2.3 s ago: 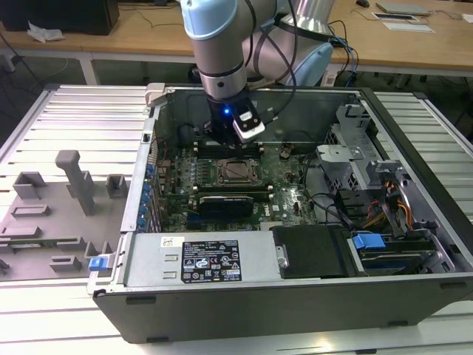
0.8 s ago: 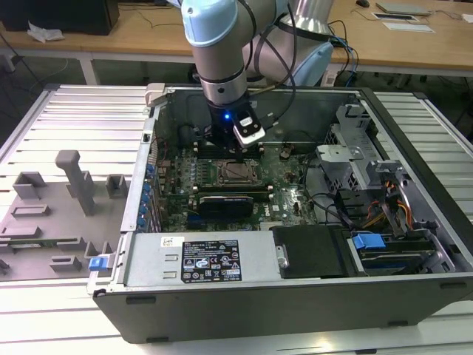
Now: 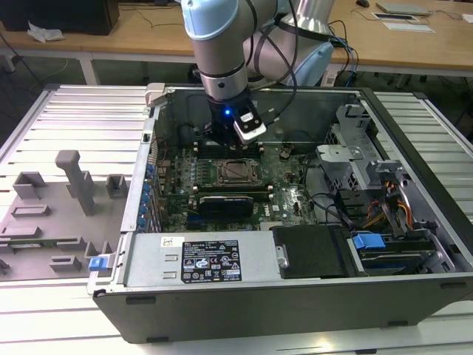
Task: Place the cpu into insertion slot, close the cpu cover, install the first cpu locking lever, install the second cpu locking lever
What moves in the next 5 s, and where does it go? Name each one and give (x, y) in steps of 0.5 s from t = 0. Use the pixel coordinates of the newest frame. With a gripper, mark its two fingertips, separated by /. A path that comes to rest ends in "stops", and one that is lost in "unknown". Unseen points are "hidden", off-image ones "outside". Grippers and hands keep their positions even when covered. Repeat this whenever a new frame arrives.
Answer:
gripper: (241, 156)/(241, 156) (242, 153)/(241, 153) (241, 153)/(241, 153) (236, 154)/(236, 154) (236, 155)/(236, 155) (235, 163)/(235, 163) (236, 166)/(236, 166) (238, 166)/(238, 166) stops

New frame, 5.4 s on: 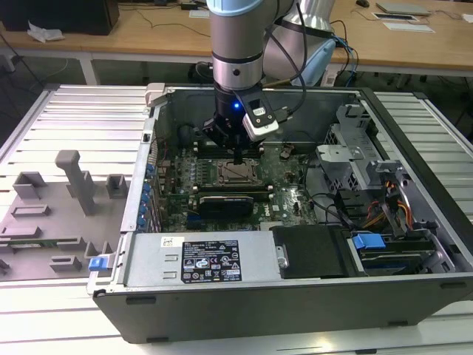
gripper: (239, 162)/(238, 162) (239, 161)/(238, 161) (239, 159)/(239, 159) (239, 159)/(239, 159) (239, 159)/(239, 159) (239, 162)/(239, 162) (239, 167)/(239, 167) (239, 173)/(239, 173) (235, 172)/(235, 172) (233, 174)/(233, 174) (230, 175)/(230, 175)

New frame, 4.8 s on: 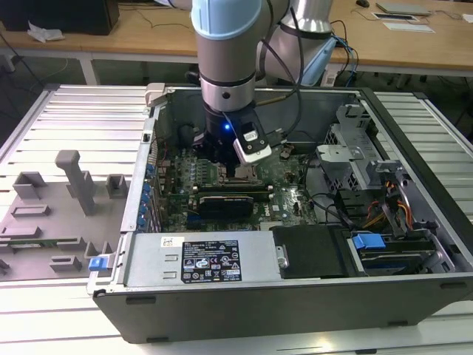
gripper: (231, 175)/(231, 175) (228, 177)/(227, 177) (226, 182)/(225, 182) (225, 182)/(225, 182) (222, 181)/(222, 181) (219, 181)/(219, 181) (217, 181)/(217, 181) stops

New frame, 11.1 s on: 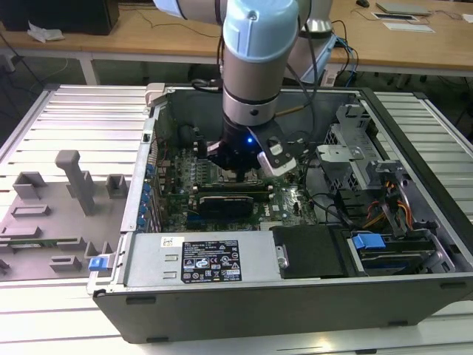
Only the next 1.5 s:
gripper: (241, 178)/(241, 178) (241, 171)/(241, 171) (241, 166)/(241, 167) (242, 164)/(241, 164)

